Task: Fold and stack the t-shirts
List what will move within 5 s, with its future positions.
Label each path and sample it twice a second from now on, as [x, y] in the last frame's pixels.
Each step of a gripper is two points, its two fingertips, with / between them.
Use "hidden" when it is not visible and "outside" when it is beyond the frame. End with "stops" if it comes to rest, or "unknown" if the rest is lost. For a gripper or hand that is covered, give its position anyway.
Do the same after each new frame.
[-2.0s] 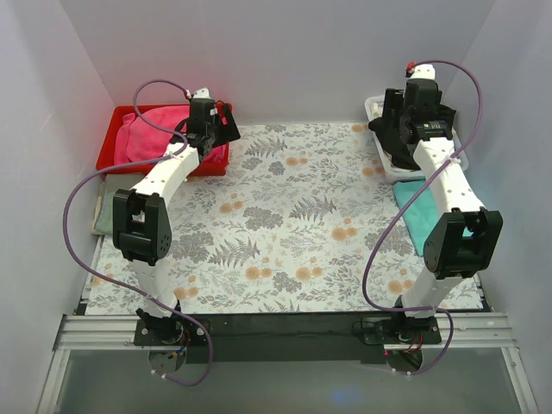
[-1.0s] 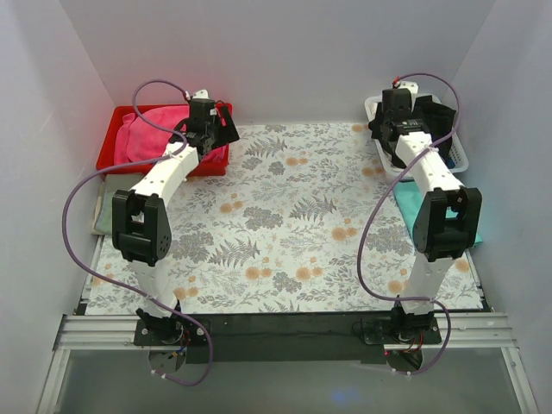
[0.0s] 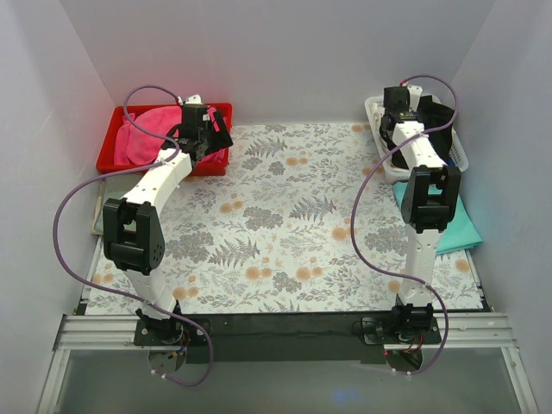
black t-shirt: [417, 131] [416, 128] [322, 117] [320, 152] [319, 189] [318, 225] [318, 242] stops
robot's left gripper: [216, 152]/[227, 133] [217, 152]/[228, 133] [216, 149]/[227, 129] [211, 150]/[220, 130] [218, 173]/[227, 155] [238, 209]/[250, 192] [235, 240]/[246, 225] [239, 265]/[248, 256] [243, 272]/[252, 262] [245, 272]/[251, 266] [245, 270]/[245, 270]
robot's right gripper: [402, 134]/[402, 134] [371, 92]/[371, 92] [326, 52]/[326, 52] [331, 134]/[331, 134] [354, 198]/[354, 198] [368, 189]/[368, 189] [370, 180]/[370, 180] [369, 180]/[369, 180] [370, 186]/[370, 186] stops

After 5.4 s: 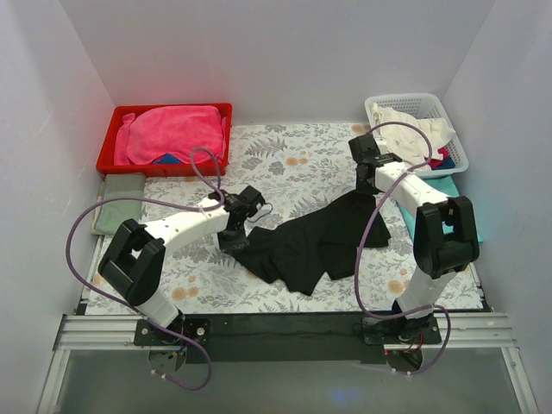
black t-shirt: [314, 241] [301, 207] [289, 173] [228, 192] [165, 211] [169, 216] [168, 220] [167, 221] [194, 221] [250, 199] [265, 226]
robot's left gripper: [234, 251]/[234, 251] [200, 149]/[200, 149] [169, 106]/[169, 106] [128, 90]/[128, 90] [158, 107]/[158, 107] [139, 120]/[139, 120] [126, 129]/[126, 129] [127, 138]/[127, 138] [127, 134]/[127, 134] [146, 100]/[146, 100] [156, 146]/[156, 146]
robot's right gripper: [372, 191]/[372, 191] [381, 175]/[381, 175] [387, 171]/[387, 171] [372, 212]/[391, 214] [351, 216]/[365, 216] [270, 228]/[280, 221] [224, 216]/[233, 208] [219, 220]/[228, 213] [246, 218]/[246, 218] [315, 148]/[315, 148] [348, 243]/[348, 243]

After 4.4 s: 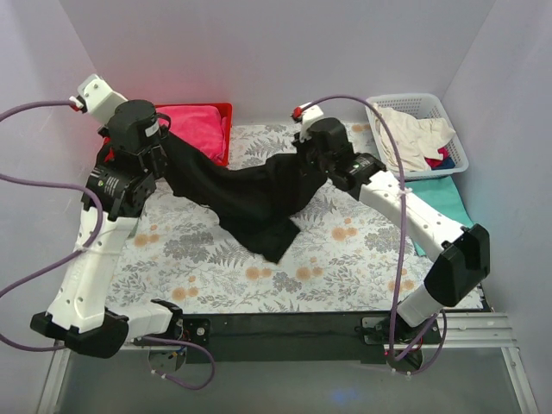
black t-shirt: [246, 191] [261, 219] [273, 241] [276, 248] [278, 253] [278, 253] [278, 253] [280, 248] [269, 226] [250, 192] [249, 160]
robot's left gripper: [141, 112]/[141, 112] [147, 124]/[147, 124] [164, 184]/[164, 184] [165, 206]/[165, 206] [164, 211]/[164, 211] [162, 211]/[162, 211] [163, 210]/[163, 210] [163, 203]/[163, 203] [133, 127]/[133, 127] [94, 56]/[94, 56] [105, 18]/[105, 18]
robot's right gripper: [296, 156]/[296, 156] [346, 218]/[346, 218] [347, 274]/[348, 274] [326, 249]/[335, 248] [316, 232]/[326, 230] [319, 234]/[325, 233] [323, 235]/[323, 235] [359, 235]/[359, 235] [386, 252]/[386, 252] [386, 191]/[386, 191] [416, 134]/[416, 134]

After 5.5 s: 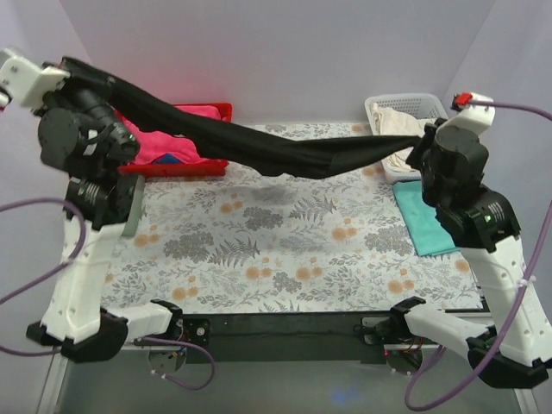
black t-shirt: [237, 138] [241, 170] [245, 201] [248, 233] [248, 234] [248, 234] [248, 234] [248, 234] [254, 226] [268, 204] [283, 182]
robot's left gripper: [72, 51]/[72, 51] [152, 193]/[152, 193] [151, 211]/[151, 211] [162, 217]/[162, 217] [167, 220]/[167, 220] [168, 221]/[168, 221] [166, 223]/[166, 223] [166, 223]/[166, 223] [166, 223]/[166, 223] [165, 219]/[165, 219] [147, 131]/[147, 131]
robot's right gripper: [423, 137]/[423, 137] [367, 242]/[367, 242] [346, 234]/[353, 235] [290, 202]/[301, 200] [255, 211]/[263, 206] [248, 195]/[256, 190] [246, 203]/[254, 199] [250, 202]/[256, 198] [251, 202]/[252, 201] [260, 189]/[260, 189] [339, 116]/[339, 116]

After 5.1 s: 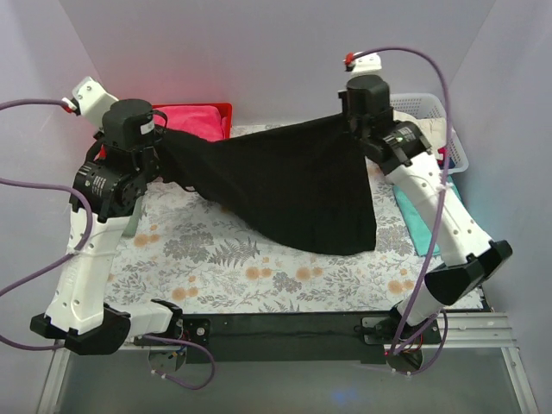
black t-shirt: [285, 179] [267, 160] [260, 163] [279, 155] [237, 113] [265, 160] [279, 240] [295, 225] [309, 168] [301, 140] [289, 156]
robot's left gripper: [141, 121]/[141, 121] [89, 54]/[89, 54] [123, 18]/[123, 18] [208, 40]/[208, 40] [119, 19]/[119, 19] [130, 17]/[130, 17] [251, 117]/[251, 117] [268, 117]/[268, 117] [252, 79]/[252, 79] [155, 39]/[155, 39] [154, 26]/[154, 26]
robot's right gripper: [355, 109]/[355, 109] [416, 84]/[416, 84] [413, 100]/[413, 100] [382, 98]/[382, 98] [415, 116]/[415, 116] [446, 107]/[446, 107] [371, 194]/[371, 194] [394, 161]/[394, 161] [409, 123]/[409, 123] [452, 96]/[452, 96] [477, 103]/[477, 103]

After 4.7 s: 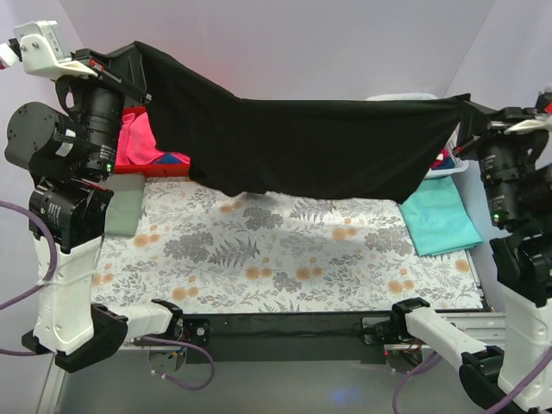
black t-shirt: [289, 140] [289, 171] [272, 143] [257, 126] [262, 201] [278, 232] [288, 230] [289, 222] stops
robot's left gripper: [147, 43]/[147, 43] [170, 21]/[170, 21] [180, 14]/[180, 14] [84, 23]/[84, 23] [154, 8]/[154, 8] [250, 145]/[250, 145] [254, 115]/[254, 115] [246, 125]/[246, 125] [247, 128]/[254, 121] [246, 124]/[256, 113] [239, 198]/[247, 188]
robot's right gripper: [466, 97]/[466, 97] [458, 102]/[458, 102] [428, 93]/[428, 93] [447, 114]/[447, 114] [443, 116]/[443, 116] [385, 192]/[385, 192] [381, 165]/[381, 165] [383, 140]/[383, 140] [381, 146]/[398, 148] [385, 162]/[406, 167] [375, 224]/[394, 230]

